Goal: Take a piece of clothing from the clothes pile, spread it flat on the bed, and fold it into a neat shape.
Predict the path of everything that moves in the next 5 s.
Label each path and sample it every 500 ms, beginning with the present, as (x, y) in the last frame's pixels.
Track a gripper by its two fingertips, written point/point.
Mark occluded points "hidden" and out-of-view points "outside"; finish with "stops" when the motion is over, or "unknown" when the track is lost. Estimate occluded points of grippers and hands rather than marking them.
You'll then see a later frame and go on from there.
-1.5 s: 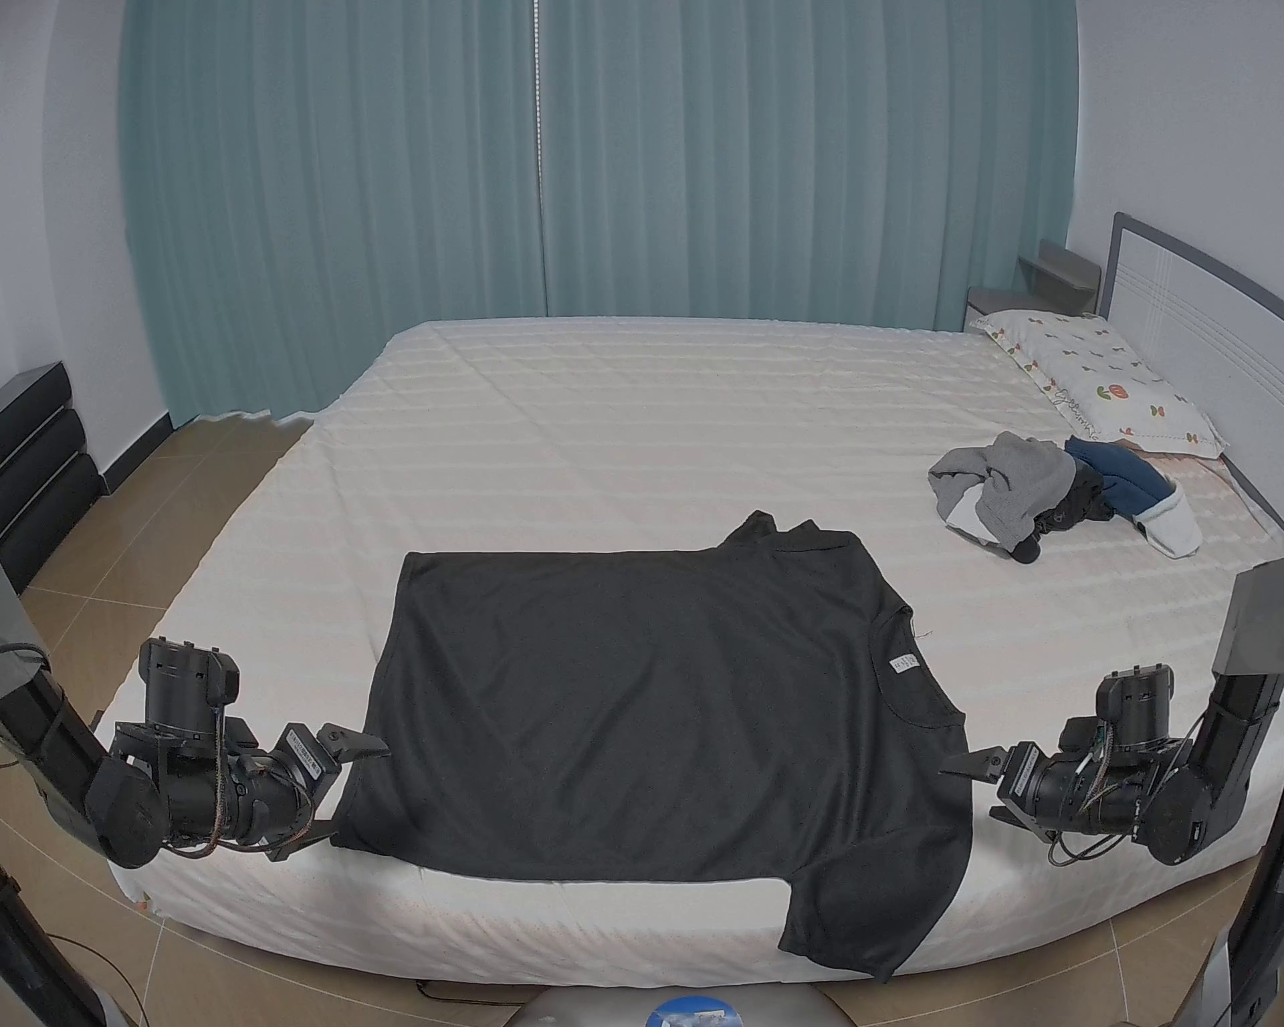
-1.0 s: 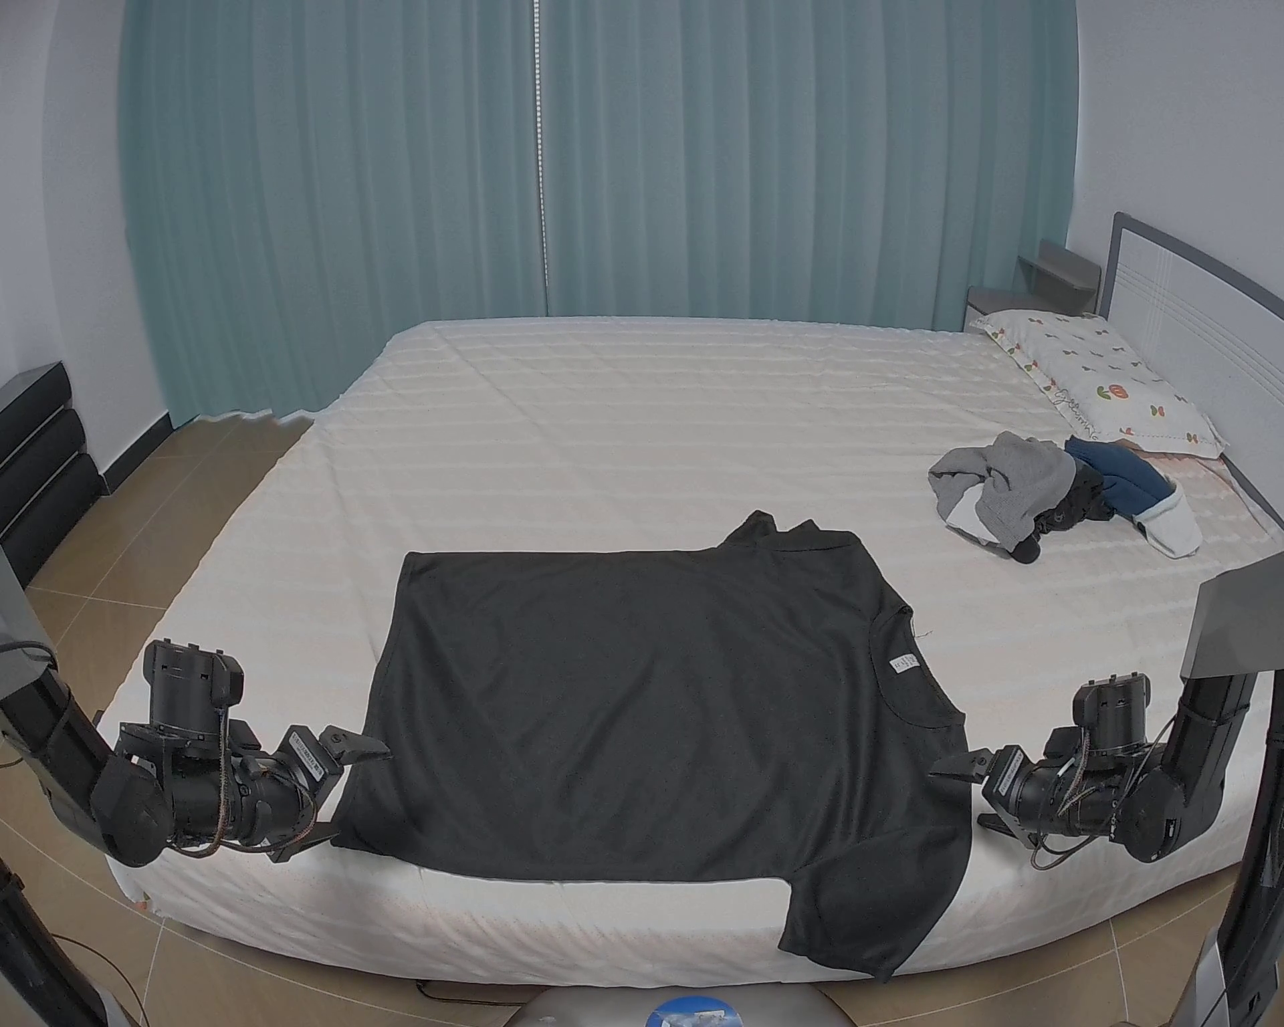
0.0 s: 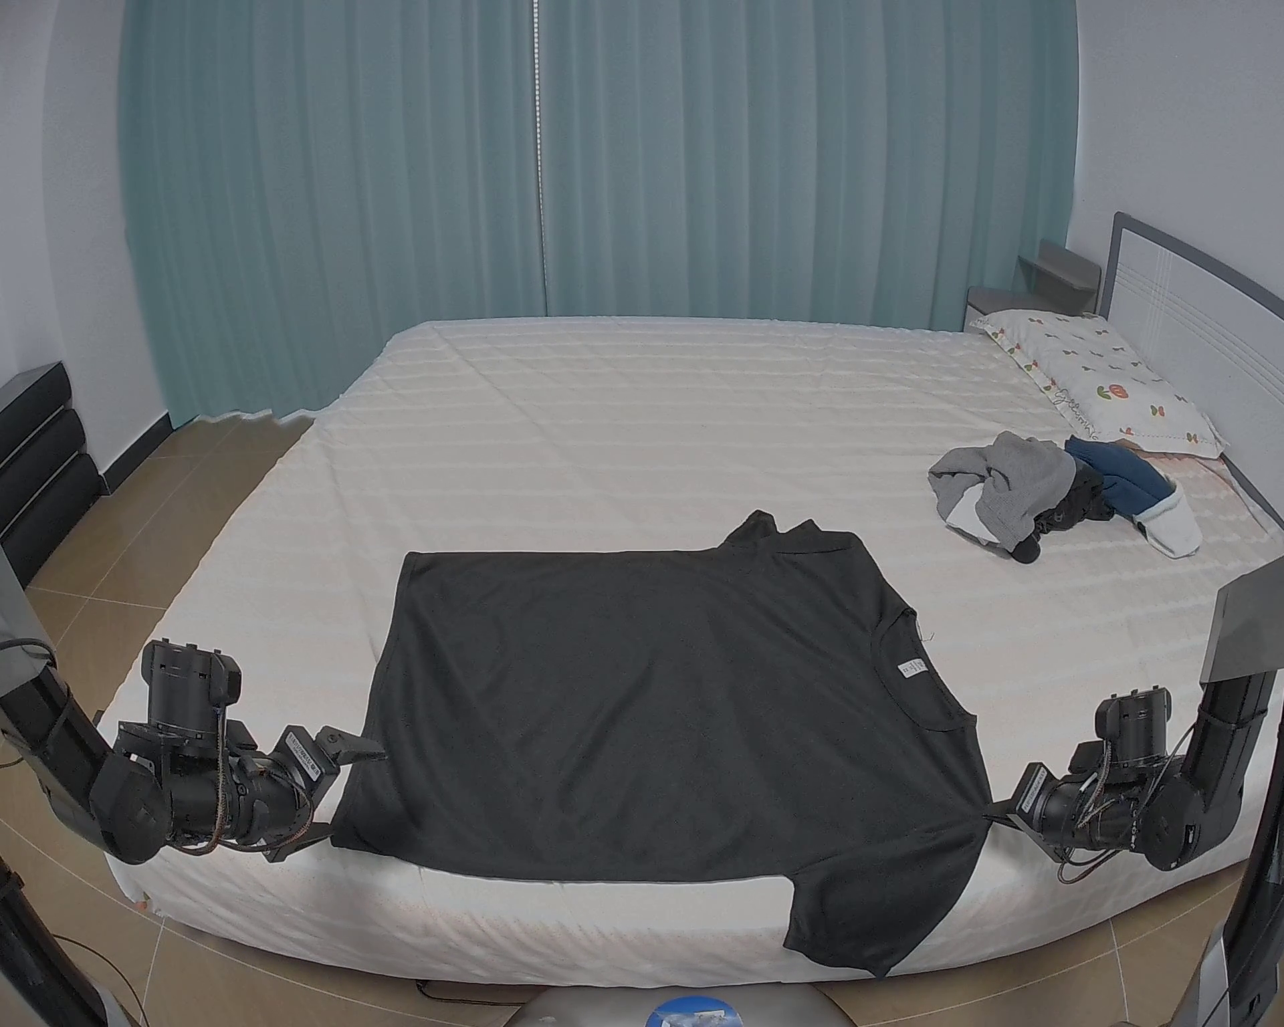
robot's left gripper: (330, 828)/(379, 755) (322, 847)/(377, 780) (330, 848)/(386, 785) (329, 841)/(394, 797) (345, 837)/(414, 801) (348, 834)/(353, 832) (328, 832)/(331, 830) stops
robot's right gripper: (992, 803)/(995, 805) (990, 801)/(1004, 814) (973, 772)/(1020, 819) (972, 770)/(1019, 817) (973, 768)/(1020, 814) (973, 770)/(1021, 816) (956, 785)/(1009, 824) (952, 775)/(993, 804) (965, 736)/(968, 738) (941, 701)/(975, 728) (938, 772)/(988, 806)

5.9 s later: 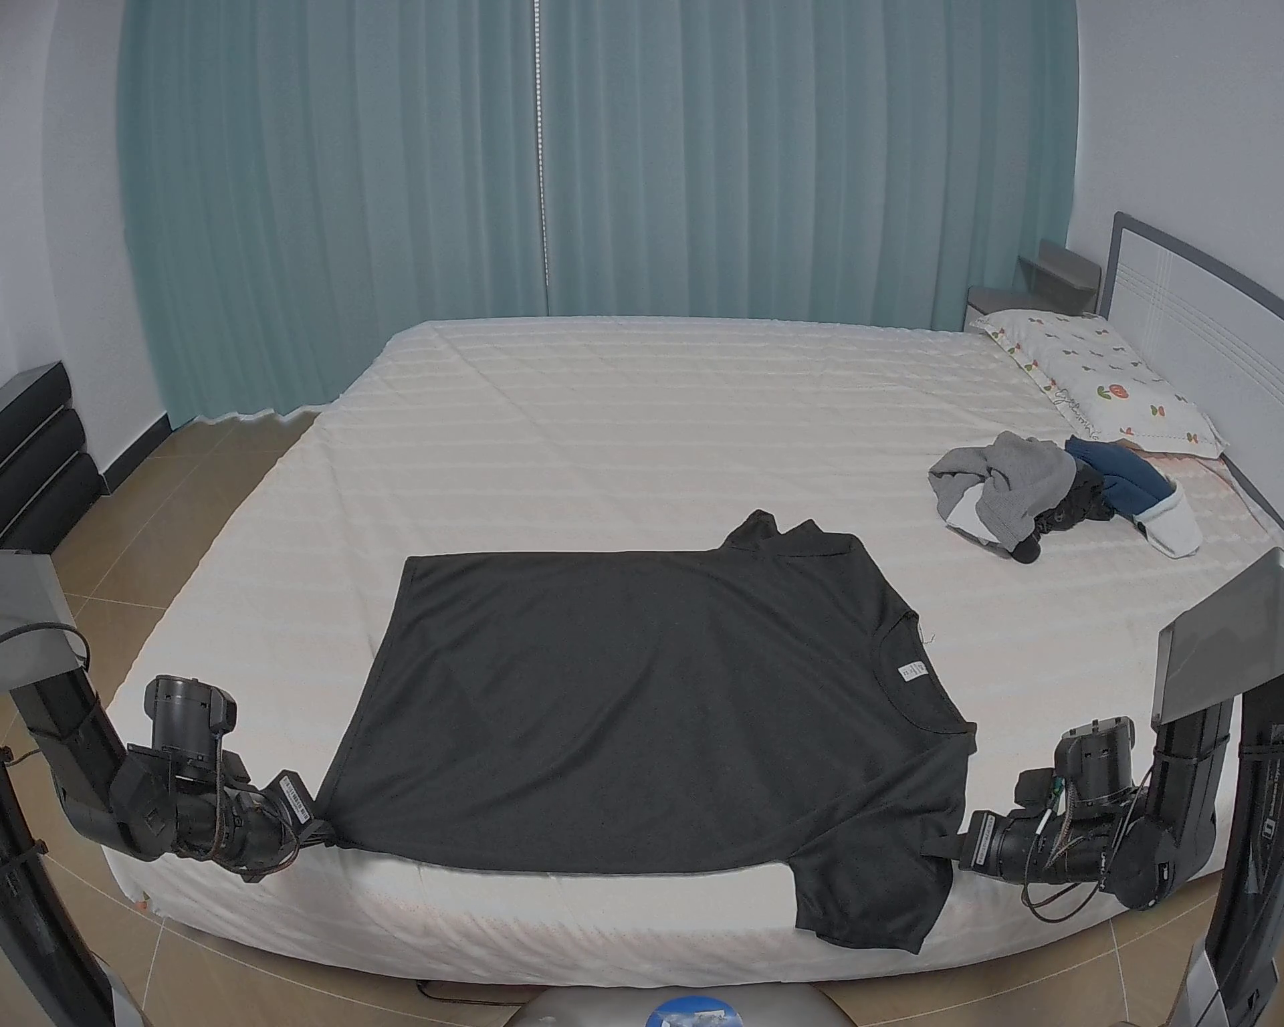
black t-shirt: (672, 720) (678, 724) (676, 746) (677, 768) (678, 789) (679, 796) (684, 744) stops
robot's left gripper: (327, 835)/(330, 832) (320, 843)/(324, 840) (304, 866)/(308, 865) (286, 908)/(290, 908) (281, 946)/(286, 946) (271, 923)/(276, 923) (268, 826)/(272, 824) (280, 794)/(283, 791) (287, 805)/(291, 802) (298, 798)/(301, 795) (300, 775)/(303, 772)
robot's right gripper: (934, 839)/(940, 841) (976, 856)/(979, 857) (997, 892)/(1000, 893) (1022, 905)/(1026, 905) (1039, 919)/(1043, 919) (1049, 907)/(1053, 907) (1048, 802)/(1051, 803) (1034, 772)/(1038, 774) (1043, 816)/(1047, 817) (1030, 777)/(1034, 778) (1009, 750)/(1013, 751)

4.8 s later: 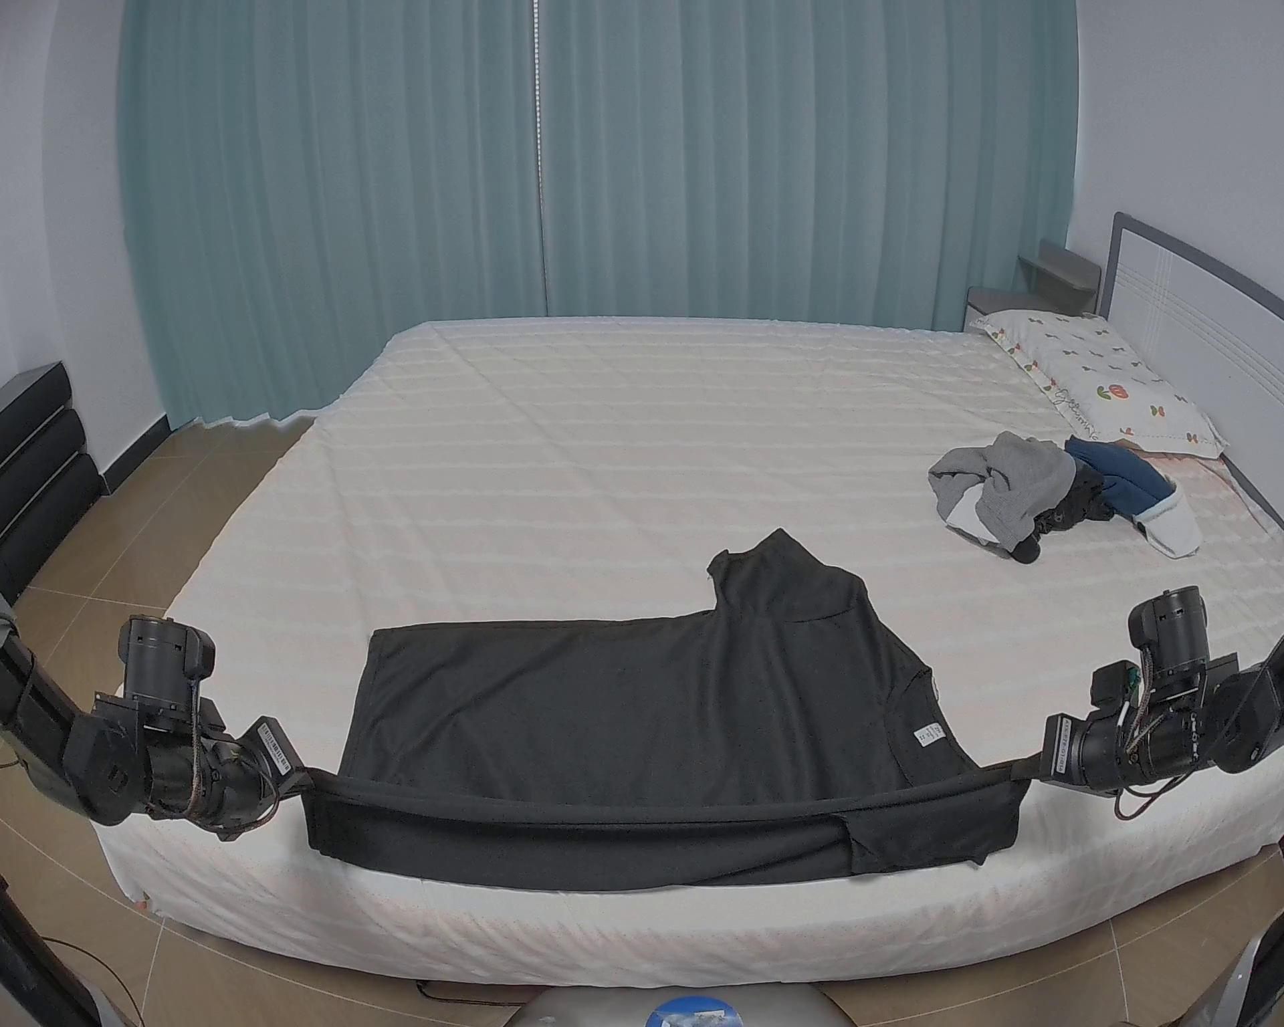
black t-shirt: (680, 742) (677, 739) (675, 738) (674, 738) (675, 738) (676, 738) (676, 738) (677, 738) (687, 738) (716, 743) (722, 744)
robot's left gripper: (304, 782)/(307, 778) (293, 771)/(296, 768) (306, 773)/(310, 769) (323, 771)/(326, 768) (336, 773)/(339, 769) (344, 779)/(352, 771) (312, 798)/(364, 729) (295, 817)/(346, 745) (290, 820)/(336, 745) (327, 822)/(378, 745) (375, 824)/(438, 758)
robot's right gripper: (1017, 758)/(1020, 759) (1013, 752)/(1016, 753) (1008, 742)/(1012, 743) (977, 725)/(980, 726) (961, 733)/(965, 734) (948, 738)/(964, 743) (935, 706)/(994, 743) (968, 708)/(1010, 769) (969, 740)/(1005, 804) stops

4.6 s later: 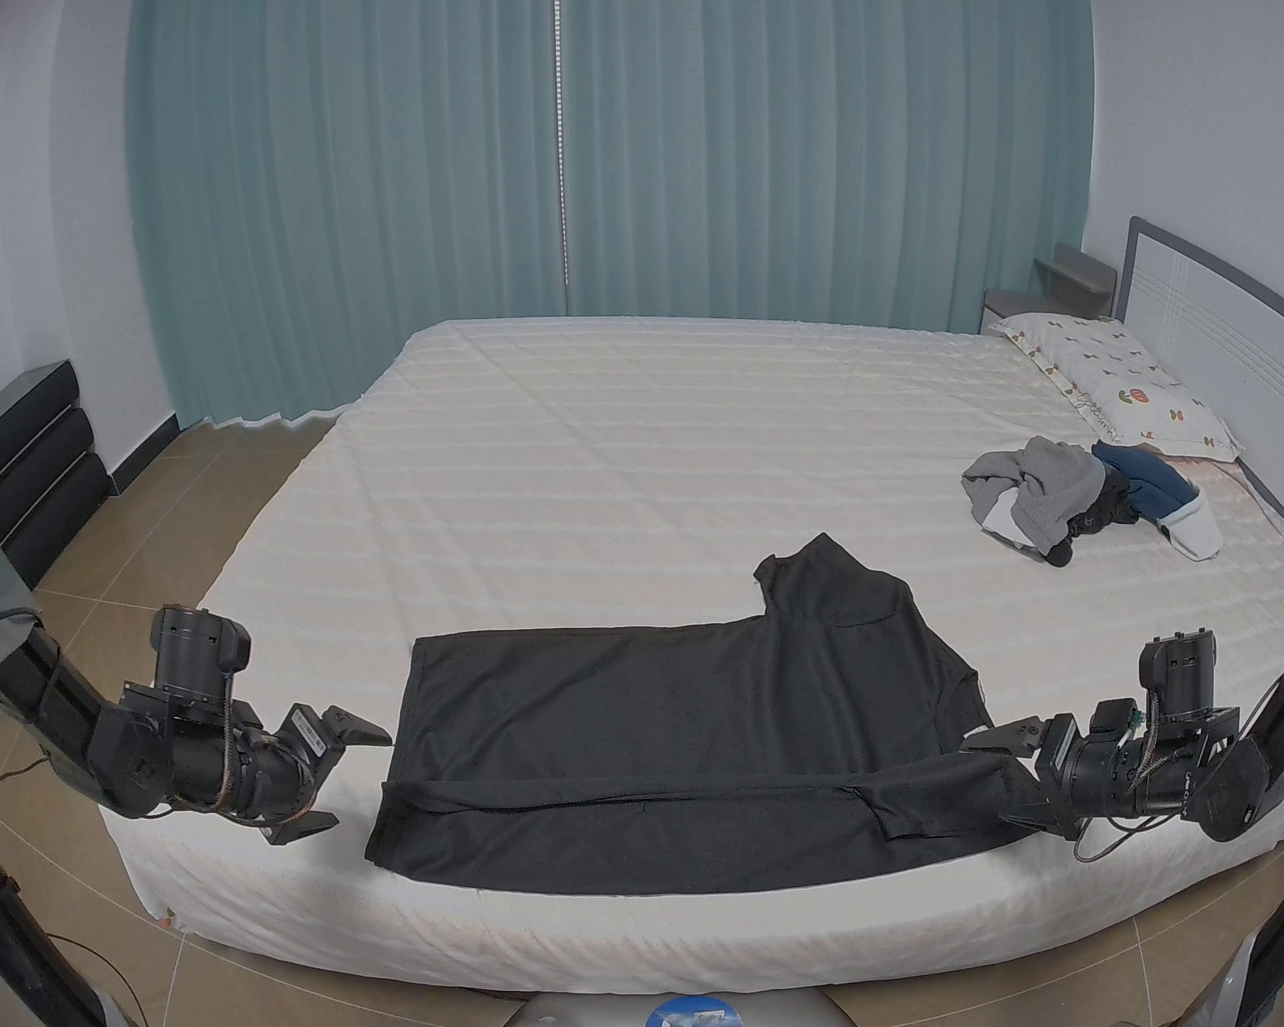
robot's left gripper: (341, 819)/(394, 743) (381, 824)/(445, 759) (378, 815)/(447, 754) (396, 806)/(471, 745) (418, 797)/(488, 734) (407, 741)/(458, 666) (349, 718)/(396, 640) (399, 775)/(458, 707) (415, 783)/(466, 729) (418, 768)/(422, 764) (404, 756)/(407, 753)
robot's right gripper: (967, 738)/(1004, 802) (967, 741)/(1003, 805) (968, 740)/(1005, 804) (970, 739)/(1006, 803) (967, 742)/(1004, 806) (964, 746)/(1001, 810) (965, 746)/(1002, 810) (968, 744)/(1006, 808) (968, 744)/(1005, 808) (977, 728)/(1015, 790) (967, 722)/(1013, 769)

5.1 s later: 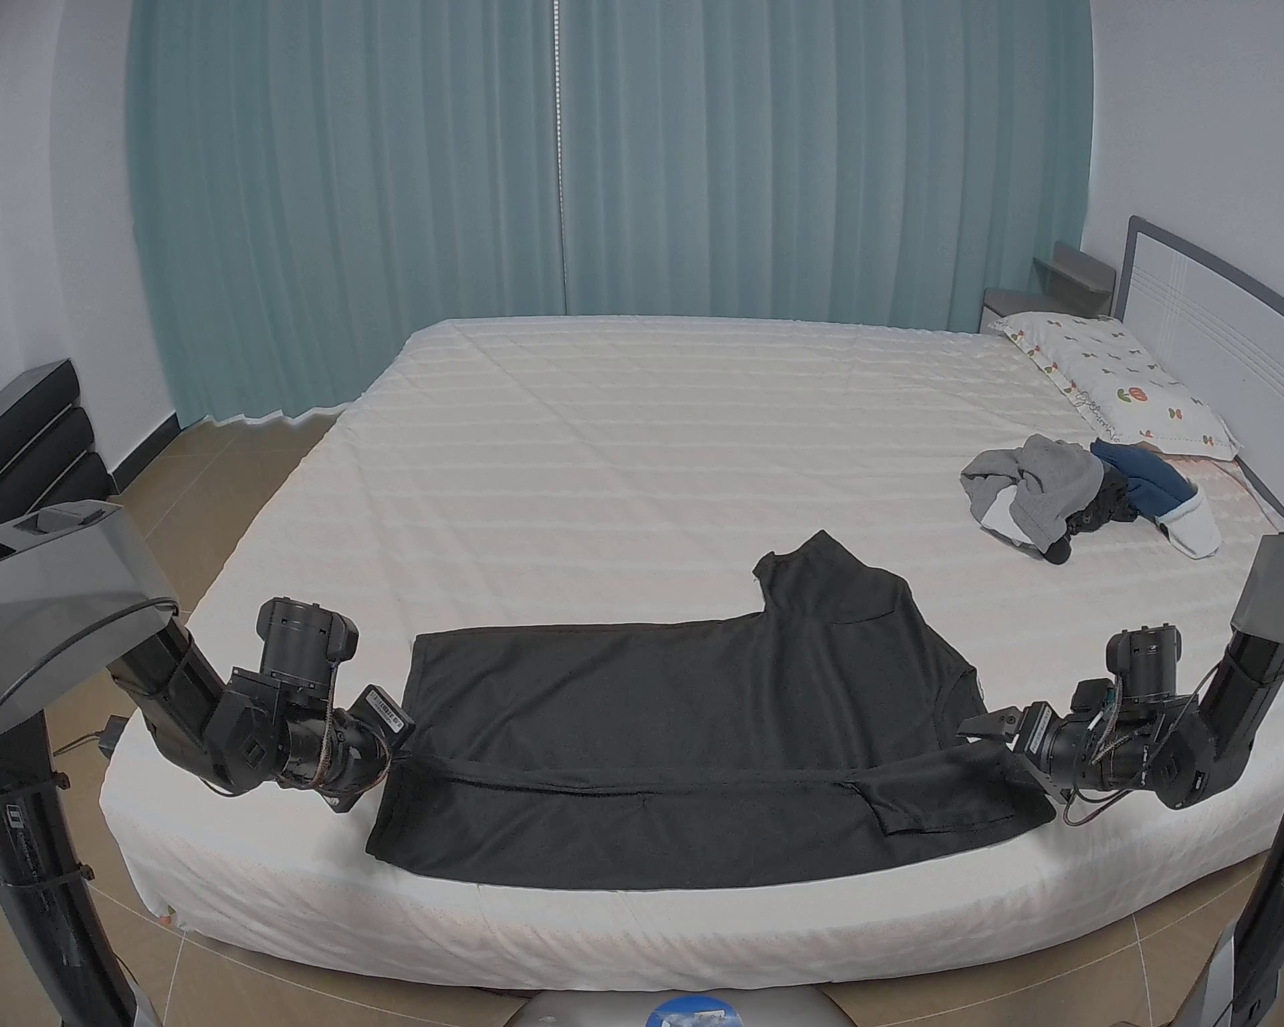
black t-shirt: (722, 742) (722, 741) (717, 740) (705, 744) (697, 746) (703, 746) (715, 757) (720, 779) stops
robot's left gripper: (403, 754)/(406, 751) (394, 736)/(397, 731) (393, 750)/(396, 746) (395, 752)/(398, 747) (371, 782)/(420, 704) (366, 777)/(413, 697) (363, 775)/(408, 695) (350, 737)/(395, 656) (363, 673)/(415, 605) (389, 662)/(441, 602) (393, 684)/(447, 629)
robot's right gripper: (963, 722)/(1009, 767) (976, 703)/(1015, 762) stops

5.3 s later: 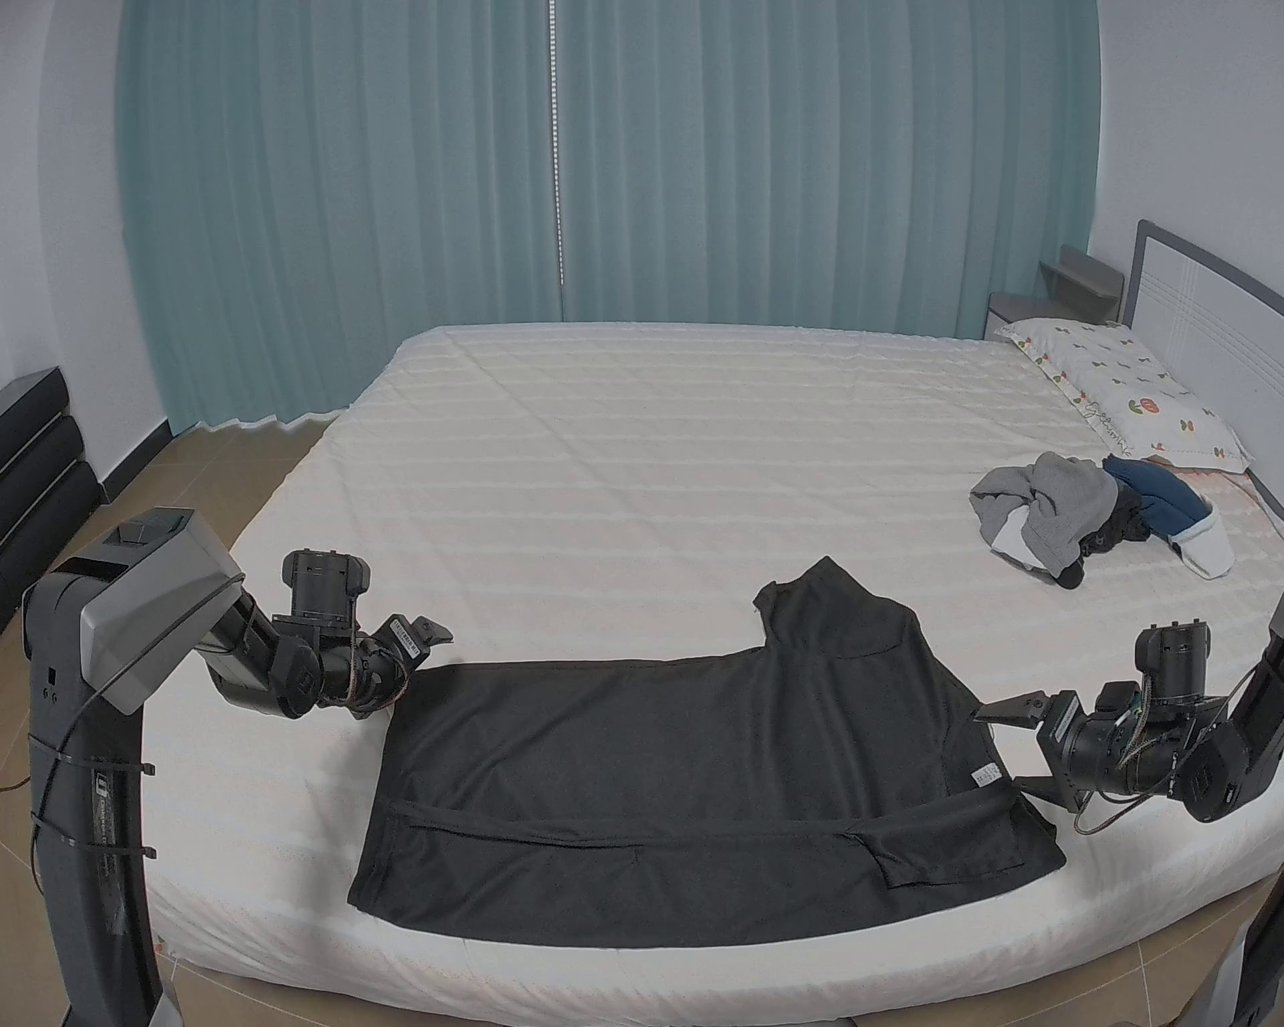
black t-shirt: (720, 786) (717, 783) (714, 780) (711, 778) (710, 777) (709, 776) (705, 769) (701, 760) (701, 769) (702, 783) (702, 794)
robot's left gripper: (396, 690)/(446, 641) (404, 660)/(407, 657) (387, 643)/(389, 640) (369, 634)/(371, 630) (367, 633)/(370, 630) (368, 635)/(370, 631) (368, 631)/(371, 627) (365, 619)/(367, 615) (362, 620)/(365, 616) (357, 650)/(360, 647) (339, 707)/(342, 705)
robot's right gripper: (983, 707)/(1018, 772) (980, 688)/(1014, 753) (939, 605)/(985, 658) (881, 596)/(937, 634) (867, 585)/(923, 620) (880, 592)/(901, 606) (913, 593)/(916, 595) (939, 558)/(941, 560) (953, 569)/(955, 571) (967, 602)/(969, 604) (985, 683)/(988, 686)

